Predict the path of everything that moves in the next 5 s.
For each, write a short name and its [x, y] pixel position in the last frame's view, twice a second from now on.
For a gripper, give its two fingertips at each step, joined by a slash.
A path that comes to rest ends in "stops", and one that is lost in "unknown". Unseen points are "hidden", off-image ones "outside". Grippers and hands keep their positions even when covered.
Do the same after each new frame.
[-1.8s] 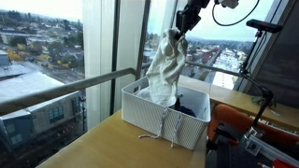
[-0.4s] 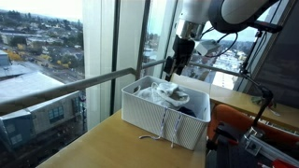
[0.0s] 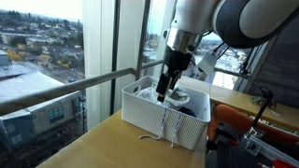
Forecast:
purple and white rope: [164, 127] [164, 127] [164, 127] [164, 126] [164, 125] [163, 124] [164, 123] [164, 122] [165, 118] [165, 115] [166, 113]
gripper: [170, 90]/[160, 101] [168, 117]/[168, 139] [170, 128]/[182, 150] [169, 119]/[186, 135] [167, 114]/[185, 127] [167, 115]/[179, 123] [172, 117]/[174, 119] [174, 117]/[175, 118] [172, 114]/[172, 114] [169, 94]/[169, 94] [178, 86]/[178, 86]

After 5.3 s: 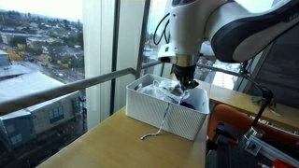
purple and white rope: [167, 113] [167, 116] [166, 116] [166, 117] [166, 117] [166, 117] [166, 117] [165, 117] [164, 118] [162, 115] [162, 106]
gripper: [183, 88]/[184, 89] [185, 95]/[187, 97] [176, 95]/[185, 105] [161, 93]/[175, 109] [156, 110]/[174, 124] [155, 112]/[173, 123] [156, 109]/[173, 117] [160, 112]/[168, 116] [165, 113]/[165, 113] [163, 111]/[163, 111] [160, 94]/[160, 94]

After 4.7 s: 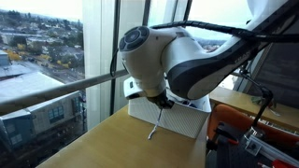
purple and white rope: [161, 115] [162, 101] [165, 96] [167, 95] [171, 94] [172, 97] [172, 98] [174, 95] [182, 83] [183, 85] [182, 92]
gripper: [161, 107]/[161, 107] [161, 87]/[161, 88] [168, 78]/[168, 79] [172, 77]/[172, 77] [177, 78]/[178, 78] [179, 84]/[179, 84] [181, 85]/[181, 85] [181, 84]/[181, 84] [192, 55]/[192, 55] [191, 57]/[191, 57] [181, 80]/[181, 81]

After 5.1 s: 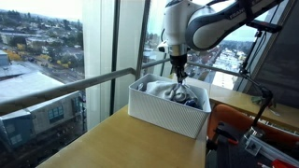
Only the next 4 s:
purple and white rope: [182, 93] [182, 96] [182, 98] stops
gripper: [180, 82]/[180, 83] [177, 83]/[181, 89] [173, 90]/[179, 100] [173, 108]/[175, 112] [173, 111]/[173, 112] [169, 97]/[171, 103] [167, 74]/[169, 83] [164, 75]/[161, 80] [164, 75]/[161, 80]

